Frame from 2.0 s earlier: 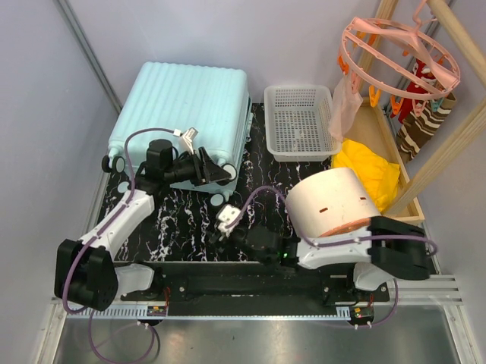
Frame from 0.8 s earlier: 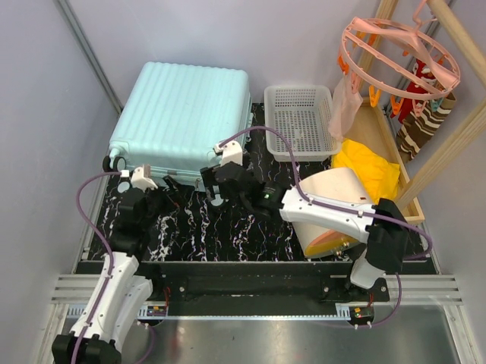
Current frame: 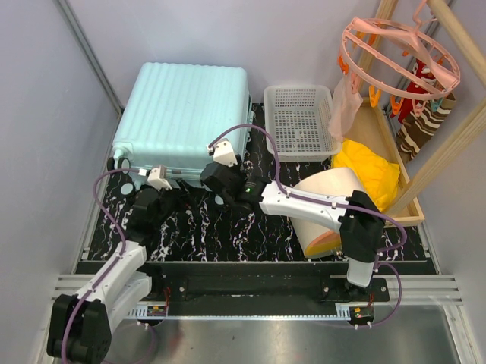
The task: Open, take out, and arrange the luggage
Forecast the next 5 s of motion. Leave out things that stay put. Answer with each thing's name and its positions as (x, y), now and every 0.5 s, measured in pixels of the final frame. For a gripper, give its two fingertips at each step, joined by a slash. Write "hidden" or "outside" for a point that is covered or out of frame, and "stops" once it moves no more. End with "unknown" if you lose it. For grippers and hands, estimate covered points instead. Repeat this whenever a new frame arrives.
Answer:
mint hard-shell suitcase: (181, 130) (181, 130) (182, 130) (183, 130) (184, 131) (185, 132) (188, 133) (190, 134) (193, 134) (192, 129) (189, 119)
robot's left gripper: (188, 192)/(205, 189) (197, 187)/(209, 186) (204, 182)/(210, 182) (205, 182)/(207, 182) (185, 181)/(186, 180) (163, 182)/(164, 181) (139, 185)/(140, 184) (127, 183)/(127, 183) (116, 189)/(124, 175) (96, 182)/(110, 160) (90, 167)/(114, 150)
robot's right gripper: (222, 178)/(237, 173) (221, 179)/(236, 173) (222, 179)/(237, 174) (223, 179)/(238, 174) (224, 179)/(239, 174) (227, 179)/(241, 174) (238, 178)/(253, 173) (241, 177)/(256, 173) (244, 176)/(258, 172) (235, 157)/(250, 151) (219, 143)/(234, 137)

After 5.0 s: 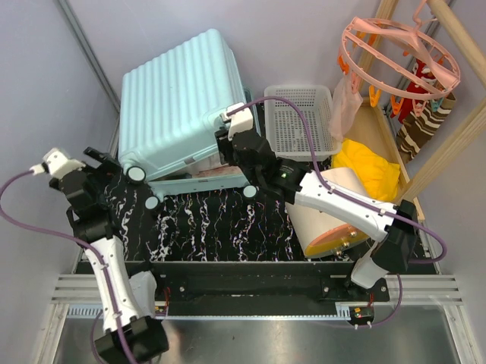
mint hard-shell suitcase: (189, 120) (187, 113) (186, 105) (185, 103) (185, 101) (182, 100) (153, 101) (140, 102) (129, 104) stops
robot's left gripper: (85, 173)/(107, 154) (163, 145)/(192, 157) (191, 164)/(215, 177) (204, 181)/(227, 188) (185, 172)/(209, 173) (168, 171)/(192, 169) (132, 172)/(158, 165) (122, 171)/(149, 163) (144, 165)/(171, 162) (172, 135)/(200, 134) (157, 146)/(185, 145)
robot's right gripper: (220, 144)/(235, 138) (207, 139)/(223, 133) (184, 131)/(200, 124) (167, 127)/(183, 120) (148, 132)/(165, 124) (119, 137)/(136, 127) (107, 179)/(120, 165) (105, 181)/(119, 166) (128, 184)/(146, 164) (232, 149)/(250, 146) (249, 153)/(263, 152)

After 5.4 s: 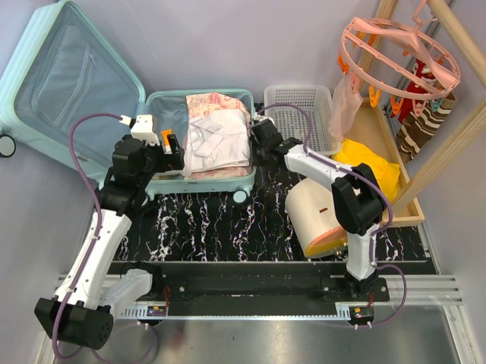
round cream drawer box: (333, 212) (333, 212) (333, 212) (333, 212) (332, 211) (326, 200) (323, 193) (323, 192) (322, 192) (320, 193) (310, 197)
robot's left gripper: (155, 150)/(183, 150) (154, 151)/(182, 150) (154, 151)/(182, 150) (152, 152)/(181, 152) (164, 150)/(191, 151) (178, 138)/(201, 131) (176, 142)/(200, 136) (174, 141)/(199, 140) stops
robot's right gripper: (252, 161)/(257, 161) (250, 162)/(252, 162) (249, 162)/(252, 162) (237, 161)/(253, 157) (232, 122)/(242, 120) (235, 115)/(243, 114) (234, 121)/(248, 118) (264, 123)/(291, 120) (330, 141)/(357, 152) (333, 152)/(356, 167) (326, 159)/(345, 175)

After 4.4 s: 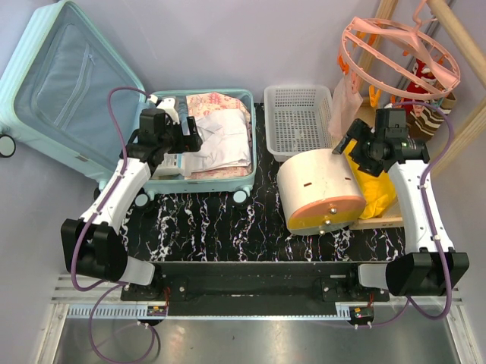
round cream drawer box: (321, 192) (312, 197) (297, 202) (285, 206) (282, 206) stops
robot's left gripper: (176, 142)/(201, 141) (176, 142)/(201, 141) (176, 142)/(201, 141) (176, 143)/(201, 142) (176, 142)/(201, 141) (178, 133)/(203, 132) (182, 135)/(205, 134) (183, 140)/(201, 138) (187, 149)/(204, 146) stops
robot's right gripper: (335, 152)/(358, 167) (327, 157)/(346, 173) (309, 167)/(328, 183) (292, 169)/(313, 181) (289, 124)/(314, 126) (269, 103)/(286, 103) (265, 114)/(278, 115) (245, 132)/(256, 131) (238, 142)/(250, 140) (236, 143)/(248, 141) (232, 148)/(247, 146)

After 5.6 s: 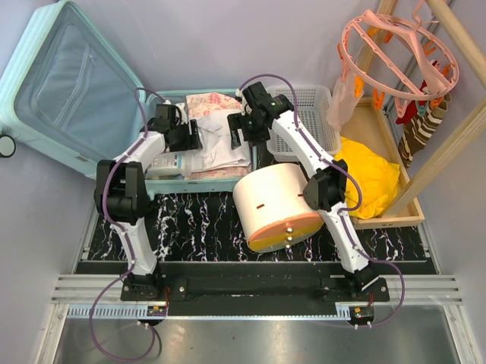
white garment: (218, 140) (218, 140) (218, 140) (217, 136) (216, 132) (219, 118) (224, 95) (243, 96) (272, 116) (275, 121) (295, 130)
robot's left gripper: (186, 148)/(201, 146) (184, 144)/(200, 142) (189, 143)/(199, 141) (195, 140)/(195, 140) (197, 125)/(197, 125) (202, 109)/(202, 109) (204, 84)/(204, 84) (249, 66)/(249, 66) (267, 100)/(267, 100) (265, 109)/(265, 109) (274, 121)/(288, 115)
robot's right gripper: (233, 149)/(252, 146) (232, 150)/(251, 146) (232, 152)/(250, 148) (232, 152)/(251, 148) (234, 150)/(253, 145) (239, 141)/(259, 139) (249, 118)/(269, 118) (274, 107)/(298, 105) (296, 123)/(323, 121) (292, 121)/(319, 118) (291, 127)/(317, 123)

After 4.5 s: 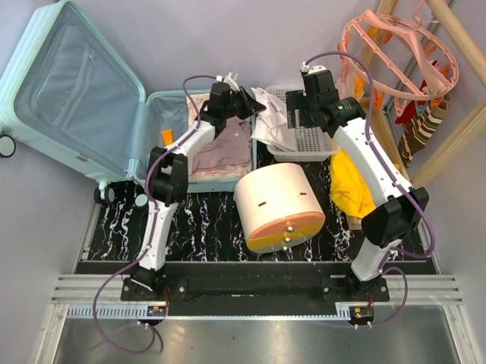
white garment: (273, 121) (294, 130) stops
robot's left gripper: (264, 107)/(264, 107) (274, 122)/(286, 117) (263, 108)/(281, 102) (205, 90)/(227, 85) (171, 142)/(193, 135) (170, 149)/(193, 144) (193, 144)/(211, 144) (224, 151)/(239, 154) (220, 148)/(235, 151) (225, 151)/(229, 152) (236, 157)/(236, 157)
robot's right gripper: (293, 121)/(319, 118) (291, 125)/(317, 122) (295, 128)/(320, 125) (285, 128)/(302, 126) (269, 125)/(284, 123) (244, 140)/(259, 135) (241, 142)/(256, 137) (250, 137)/(265, 132) (251, 138)/(266, 133) stops

